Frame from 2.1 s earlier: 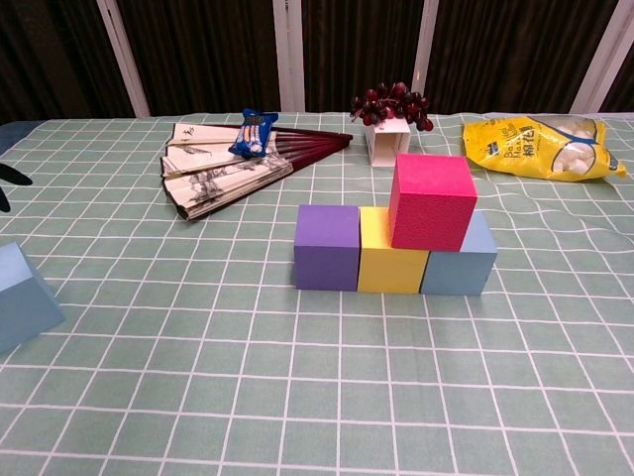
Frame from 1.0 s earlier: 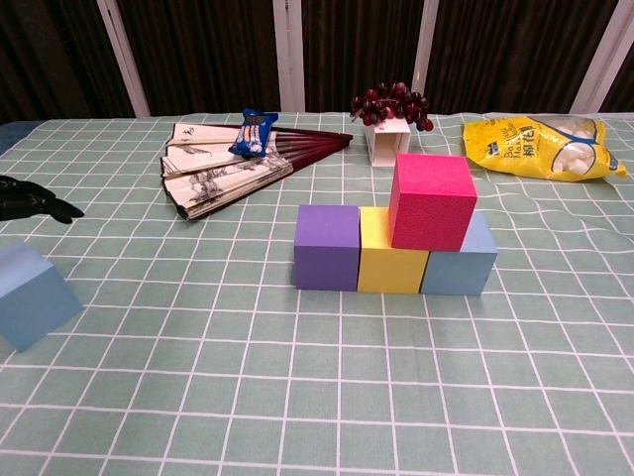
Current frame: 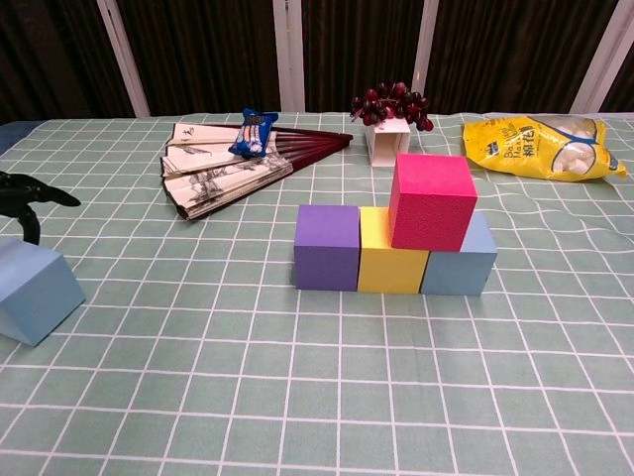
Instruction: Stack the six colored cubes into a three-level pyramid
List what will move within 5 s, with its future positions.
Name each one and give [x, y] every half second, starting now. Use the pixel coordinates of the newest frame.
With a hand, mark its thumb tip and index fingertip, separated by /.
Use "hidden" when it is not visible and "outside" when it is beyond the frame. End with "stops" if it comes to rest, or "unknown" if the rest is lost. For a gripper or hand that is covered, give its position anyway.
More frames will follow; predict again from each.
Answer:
light blue cube: [30, 291] [54, 216] [121, 137] [249, 137] [309, 153] [311, 161] [327, 170] [337, 180] [342, 187] [350, 192] [358, 195]
left robot hand: [0, 309]/[31, 250] [14, 234]/[52, 175] [97, 146]/[123, 91] [236, 142]/[254, 91] [299, 159]/[314, 107] [304, 168]/[313, 116] [323, 179]/[326, 127] [336, 190]/[337, 136] [341, 198]/[342, 144] [349, 203]/[349, 148] [357, 206]/[356, 151]

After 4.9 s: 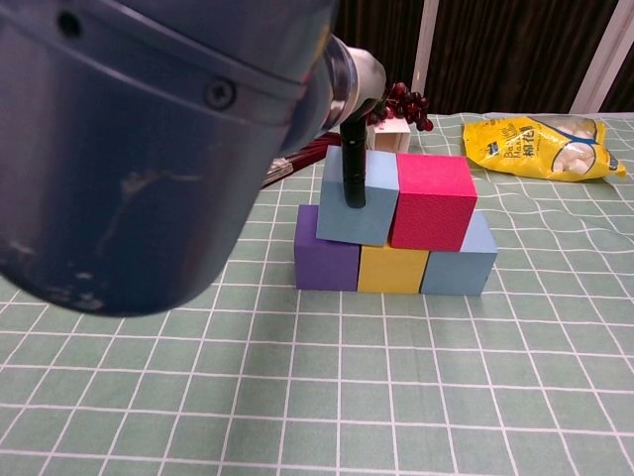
left robot hand: [357, 206]/[356, 151] [361, 206]/[359, 151] [361, 205]/[359, 150] [360, 208]/[359, 152] [362, 210]/[361, 155] [363, 211]/[361, 156] [363, 211]/[361, 156] [364, 212]/[362, 156] [347, 198]/[347, 130] [304, 160]/[310, 64] [147, 136]/[170, 22]

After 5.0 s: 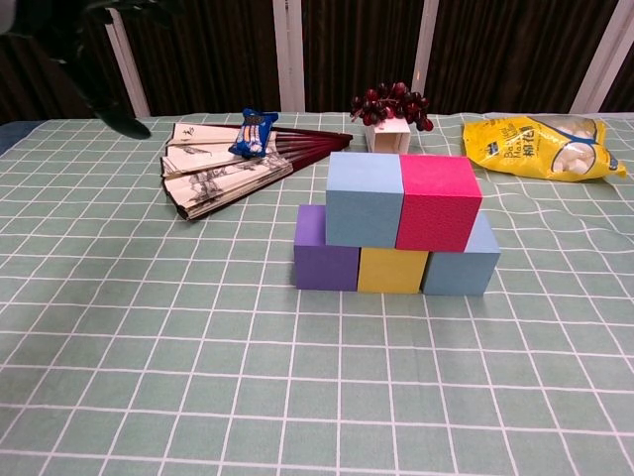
green cube: hidden hidden hidden hidden hidden hidden hidden hidden [558, 64] [490, 93] [454, 103]
right robot hand: outside outside outside outside outside outside outside outside [560, 62]/[565, 25] [484, 91]/[495, 54] [443, 97]/[457, 63]

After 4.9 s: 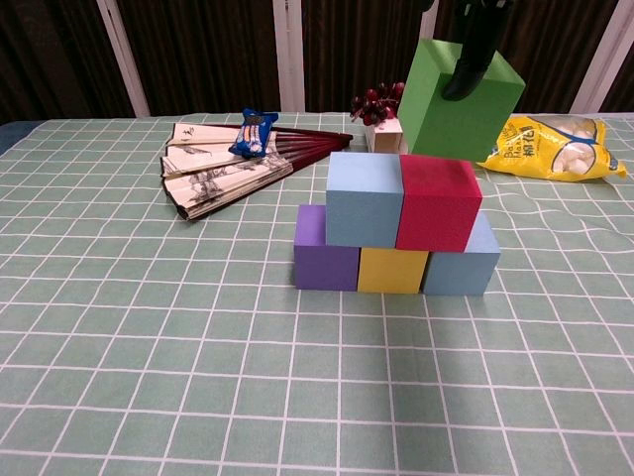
green cube: [459, 101] [438, 112] [438, 110] [439, 120] [437, 127] [440, 126] [431, 135] [429, 132] stops
right robot hand: [448, 96]/[461, 61] [426, 102]/[445, 71] [424, 102]/[443, 69] [425, 113]/[443, 79] [423, 121]/[441, 86] [426, 124]/[441, 86] [417, 134]/[432, 95] [414, 133]/[430, 93] [414, 128]/[430, 89] stops

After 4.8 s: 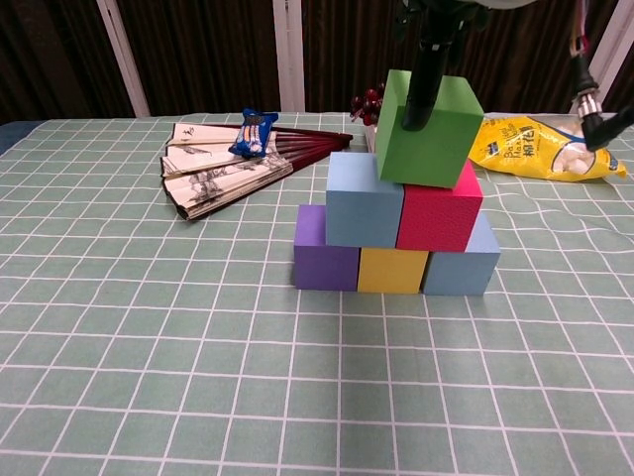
green cube: [427, 128] [425, 132] [424, 134] [427, 134] [428, 136] [426, 138] stops
right robot hand: [410, 128]/[427, 88] [408, 133]/[425, 92] [407, 136]/[424, 95] [410, 135]/[426, 94] [410, 137]/[427, 97] [408, 138]/[425, 98] [408, 138]/[425, 98] [407, 137]/[423, 97] [404, 141]/[421, 101] stops

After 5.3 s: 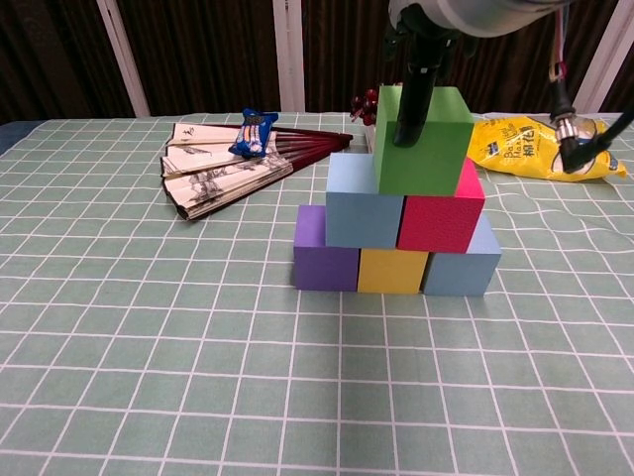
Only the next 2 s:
right robot hand: [403, 145]/[420, 102] [404, 150]/[416, 94] [426, 147]/[421, 61] [532, 124]/[504, 37] outside

